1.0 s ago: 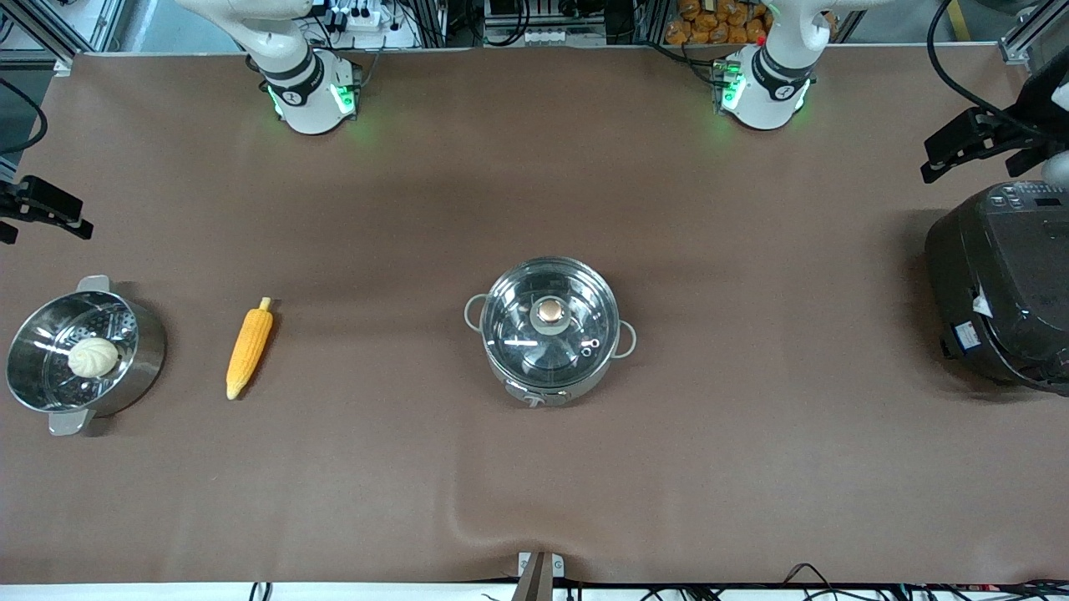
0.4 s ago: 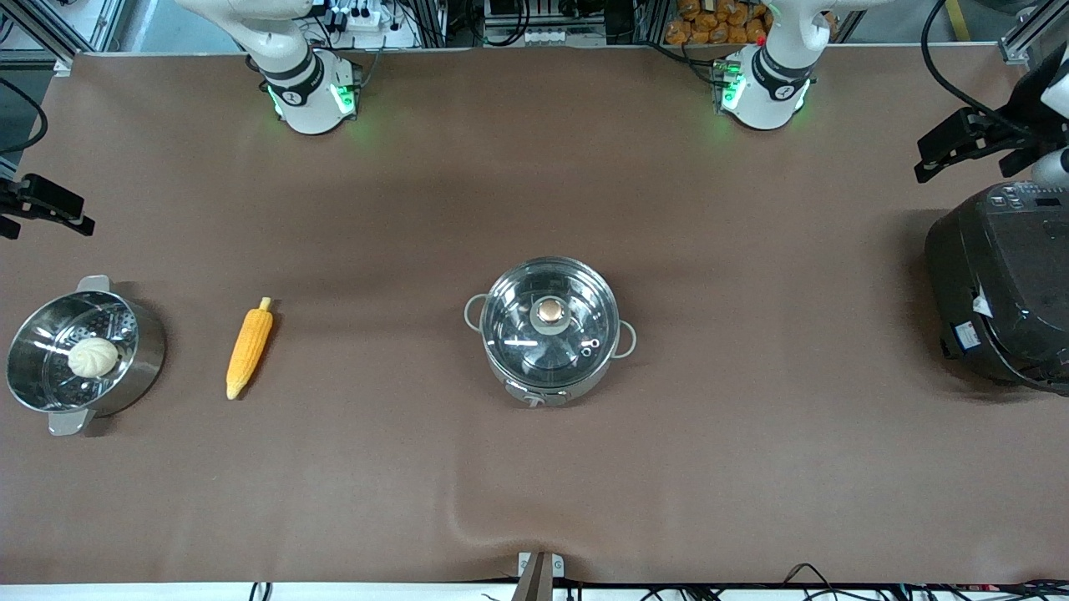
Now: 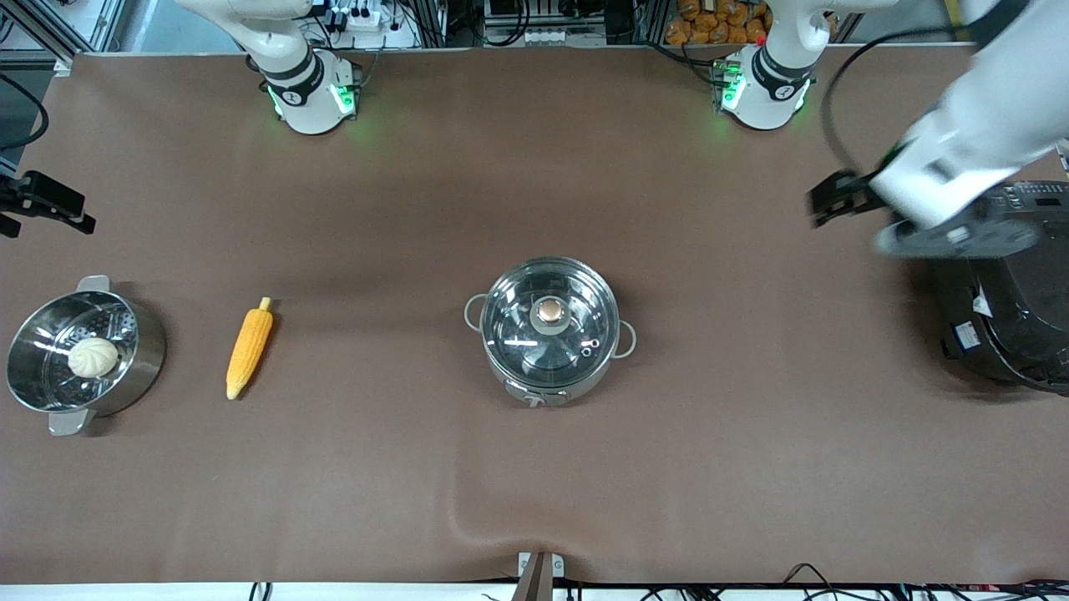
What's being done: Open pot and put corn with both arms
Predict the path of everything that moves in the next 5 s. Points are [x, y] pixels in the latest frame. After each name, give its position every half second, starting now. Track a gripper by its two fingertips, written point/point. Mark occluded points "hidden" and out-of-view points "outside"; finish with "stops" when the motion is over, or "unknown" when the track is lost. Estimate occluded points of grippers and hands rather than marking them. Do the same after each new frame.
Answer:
yellow corn cob: [249, 347] [249, 347] [249, 347] [247, 347] [244, 347] [241, 347] [242, 353] [264, 362] [420, 351] [483, 343] [512, 337]
glass pot lid with knob: [550, 319] [550, 319] [550, 319] [550, 319] [550, 319] [550, 319] [574, 327] [707, 368] [778, 384] [781, 384] [768, 383]
robot's left gripper: [823, 220]/[895, 220] [607, 288]/[666, 295] [535, 294]/[588, 306] [522, 297]/[572, 309] [525, 303]/[572, 312] [536, 308]/[562, 312] [553, 308]/[582, 309] [691, 359]/[719, 349] [789, 382]/[813, 368] [767, 372]/[788, 361] [754, 376]/[774, 366]
robot's right gripper: [21, 231]/[90, 228] [64, 263]/[127, 260] [165, 304]/[213, 303] [214, 316]/[249, 319] [239, 327]/[274, 333] [229, 330]/[261, 337] [239, 342]/[261, 347] [255, 356]/[276, 357] [413, 343]/[434, 338] [528, 329]/[547, 326] [528, 317]/[569, 314]

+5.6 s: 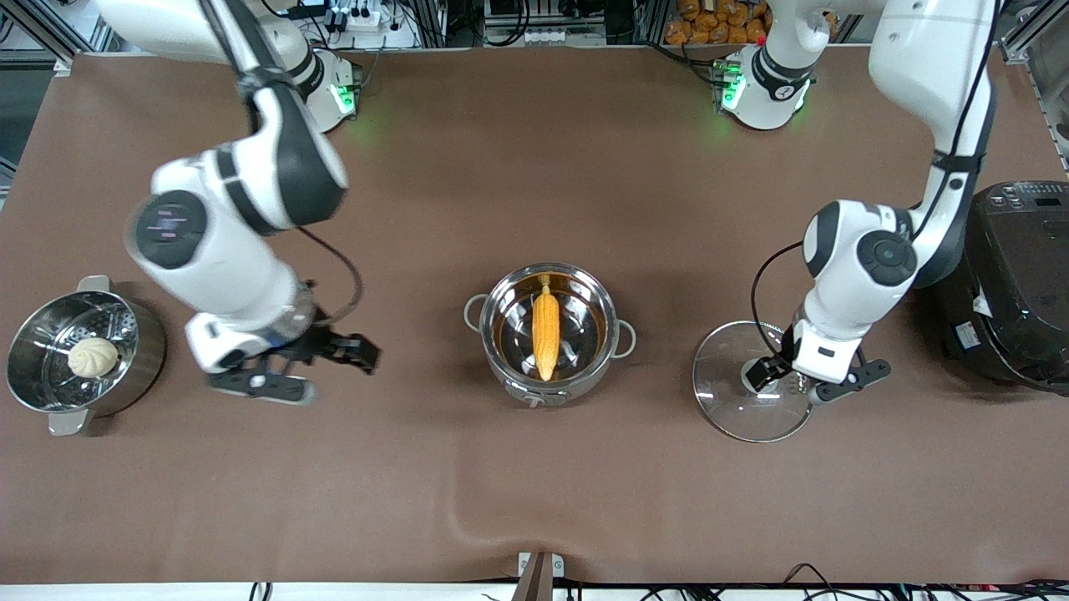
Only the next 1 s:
robot's left gripper: [757, 388]/[798, 370] [823, 326]/[879, 315] [913, 253]/[986, 250]
robot's right gripper: [316, 360]/[371, 368] [136, 289]/[197, 290] [71, 231]/[137, 232]

